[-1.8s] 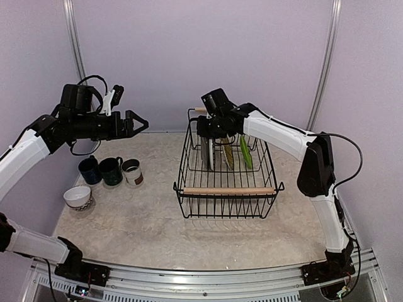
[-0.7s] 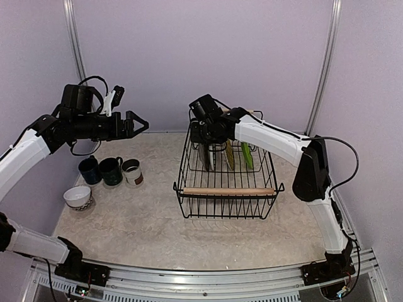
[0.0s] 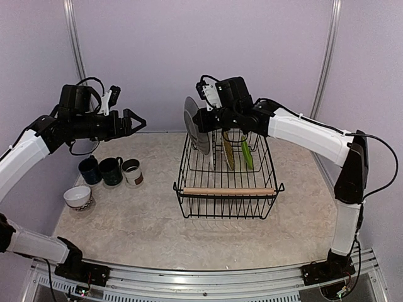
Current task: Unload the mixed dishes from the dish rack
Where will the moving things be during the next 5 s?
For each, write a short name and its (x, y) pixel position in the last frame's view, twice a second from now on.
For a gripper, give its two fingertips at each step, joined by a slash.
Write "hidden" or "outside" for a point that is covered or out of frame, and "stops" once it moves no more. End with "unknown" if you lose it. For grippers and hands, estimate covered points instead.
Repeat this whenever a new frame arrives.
gray reindeer plate: (196, 126) (181, 128) (173, 144) (168, 145) (157, 146) (136, 159) (123, 187) (122, 198) (120, 208) (119, 211) (120, 212)
robot's left gripper: (127, 129)/(145, 123) (118, 125)/(123, 101) (137, 152)/(144, 125) (146, 155)/(150, 143) (142, 151)/(143, 149) (116, 158)/(116, 156) (106, 196)/(107, 194) (109, 213)/(109, 211) (103, 219)/(108, 206) (94, 219)/(103, 193) (87, 180)/(97, 154)
robot's right gripper: (194, 119)/(195, 119) (186, 134)/(186, 134) (179, 162)/(179, 161) (173, 160)/(173, 159) (167, 163)/(166, 160) (167, 161)/(173, 126) (203, 106)/(229, 86) (215, 104)/(241, 96) (214, 108)/(240, 101) (216, 117)/(242, 110) (217, 131)/(241, 129)

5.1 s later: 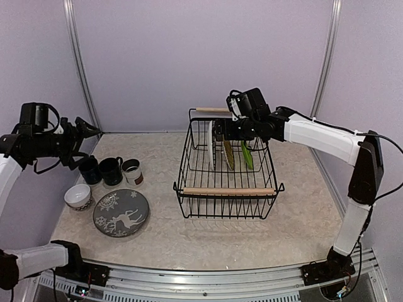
black and white striped plate: (212, 147) (212, 147) (212, 147) (211, 148) (210, 149) (209, 147) (194, 146) (179, 145) (167, 145) (161, 146) (152, 157)
black wire dish rack: (227, 167) (227, 167) (228, 167) (230, 167) (231, 170) (233, 174) stops
robot's left gripper: (89, 156)/(100, 132) (113, 123)/(130, 111) (115, 135)/(134, 131) (114, 133)/(133, 130) (116, 136)/(135, 132) (122, 140)/(140, 137) (124, 143)/(143, 139) (132, 145)/(139, 120) (139, 151)/(143, 124) (144, 151)/(146, 144) (135, 165)/(135, 162)
robot's right gripper: (213, 132)/(234, 132) (205, 136)/(219, 136) (206, 139)/(213, 139) (207, 140)/(209, 140) (205, 143)/(207, 143) (209, 138)/(211, 138) (209, 136)/(211, 136) (189, 143)/(190, 140) (173, 160)/(173, 158) (166, 162)/(166, 159) (162, 173)/(168, 142)

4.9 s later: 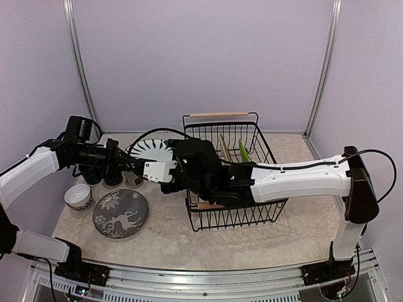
black and white striped plate: (154, 155) (134, 179) (122, 196) (122, 199) (124, 204) stops
robot's left gripper: (136, 164)/(137, 161) (113, 188)/(114, 185) (107, 205)/(108, 203) (106, 208)/(108, 202) (103, 220)/(109, 203) (100, 222)/(108, 198) (99, 174)/(107, 152) (126, 172)/(140, 155) (131, 177)/(147, 162) stops
robot's right gripper: (162, 172)/(167, 142) (181, 143)/(201, 111) (190, 130)/(215, 101) (190, 131)/(215, 102) (191, 128)/(217, 101) (208, 117)/(237, 100) (224, 120)/(250, 117) (220, 146)/(239, 141) (222, 150)/(232, 147) (224, 152)/(225, 151) (223, 151)/(224, 151)

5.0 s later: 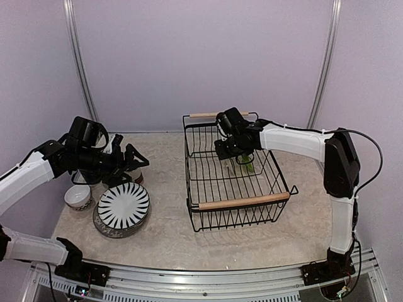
yellow woven plate: (229, 154) (212, 150) (195, 146) (177, 145) (168, 152) (164, 155) (169, 153) (149, 155) (130, 188) (124, 198) (122, 201)
robot's left gripper: (132, 179)/(148, 163) (132, 179)/(148, 163) (133, 179)/(149, 163) (133, 171)/(143, 149) (139, 168)/(145, 149) (145, 164)/(148, 157) (147, 164)/(148, 163) (130, 163)/(130, 162) (111, 198)/(111, 197) (110, 206)/(110, 205) (106, 212)/(108, 206)
robot's right gripper: (223, 151)/(224, 151) (221, 140)/(222, 140) (212, 140)/(213, 140) (181, 159)/(182, 158) (169, 168)/(169, 167) (165, 170)/(165, 169) (163, 179)/(167, 160) (170, 174)/(183, 143) (190, 136)/(216, 115) (191, 141)/(217, 120) (195, 143)/(221, 123)

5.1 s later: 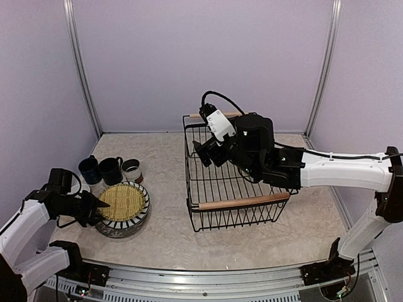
green plate: hidden hidden hidden (246, 155) (246, 155) (246, 155) (246, 155) (246, 155) (246, 157) (246, 150) (241, 136)
robot's left gripper: (105, 216)/(108, 205) (98, 217)/(104, 198) (84, 192)/(90, 171) (80, 151)/(89, 129) (98, 117)/(106, 97) (107, 122)/(119, 108) (105, 125)/(116, 111) (107, 127)/(118, 114) (109, 125)/(120, 113) (109, 125)/(121, 114) (116, 131)/(128, 119)
robot's right gripper: (195, 142)/(221, 123) (195, 143)/(221, 124) (202, 136)/(229, 118) (231, 122)/(257, 116) (237, 129)/(261, 130) (230, 144)/(254, 141) (233, 149)/(248, 146) (239, 156)/(246, 154) (240, 154)/(241, 153) (239, 147)/(240, 146) (238, 136)/(239, 136)

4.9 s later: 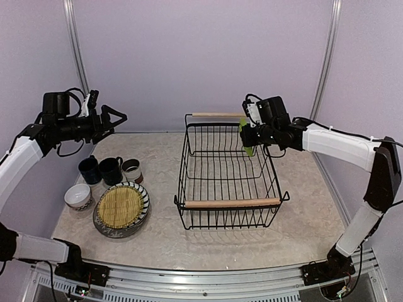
green plate: (246, 137) (221, 130) (193, 136) (173, 139) (167, 142) (151, 143) (125, 180) (123, 193) (122, 201) (119, 205) (117, 208)
robot's left gripper: (114, 129)/(126, 118) (135, 142)/(141, 118) (154, 155)/(156, 126) (159, 151)/(162, 130) (156, 151)/(157, 148) (136, 155)/(137, 155) (114, 192)/(114, 191) (114, 202)/(114, 201) (112, 214)/(117, 204) (105, 220)/(116, 197) (95, 206)/(108, 181)
robot's right gripper: (241, 135)/(242, 135) (220, 138)/(221, 137) (191, 147)/(191, 145) (173, 153)/(174, 152) (169, 159)/(169, 157) (167, 172)/(177, 140) (193, 143)/(216, 118) (206, 137)/(232, 118) (224, 127)/(249, 116) (240, 126)/(267, 121) (274, 112)/(302, 116)

